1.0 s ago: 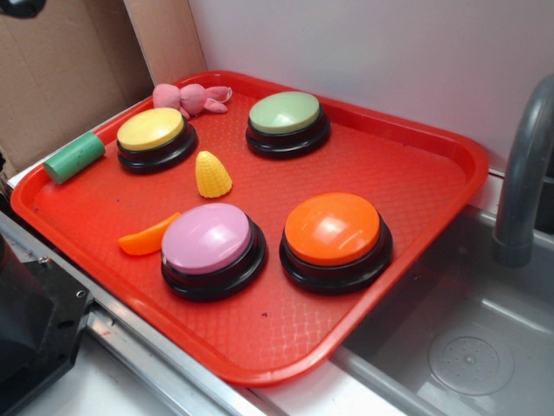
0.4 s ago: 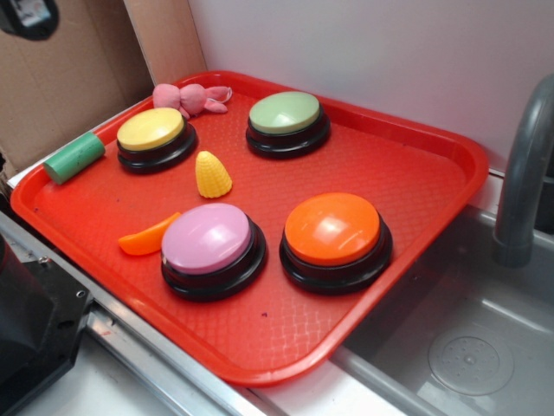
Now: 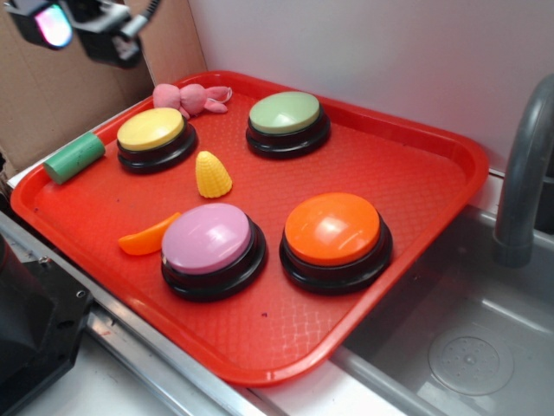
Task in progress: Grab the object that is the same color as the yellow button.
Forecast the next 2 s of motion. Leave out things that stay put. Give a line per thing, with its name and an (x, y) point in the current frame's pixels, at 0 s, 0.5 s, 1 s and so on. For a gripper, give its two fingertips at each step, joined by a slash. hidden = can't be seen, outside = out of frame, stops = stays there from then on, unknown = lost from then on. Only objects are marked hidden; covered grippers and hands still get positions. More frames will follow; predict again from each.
yellow toy corn: (212, 177) (212, 177) (209, 177) (209, 177) (196, 170)
robot's right gripper: (72, 54)/(126, 68) (148, 117)/(205, 124) (169, 157)/(225, 165) (184, 181)/(239, 190) (185, 181)/(226, 189)

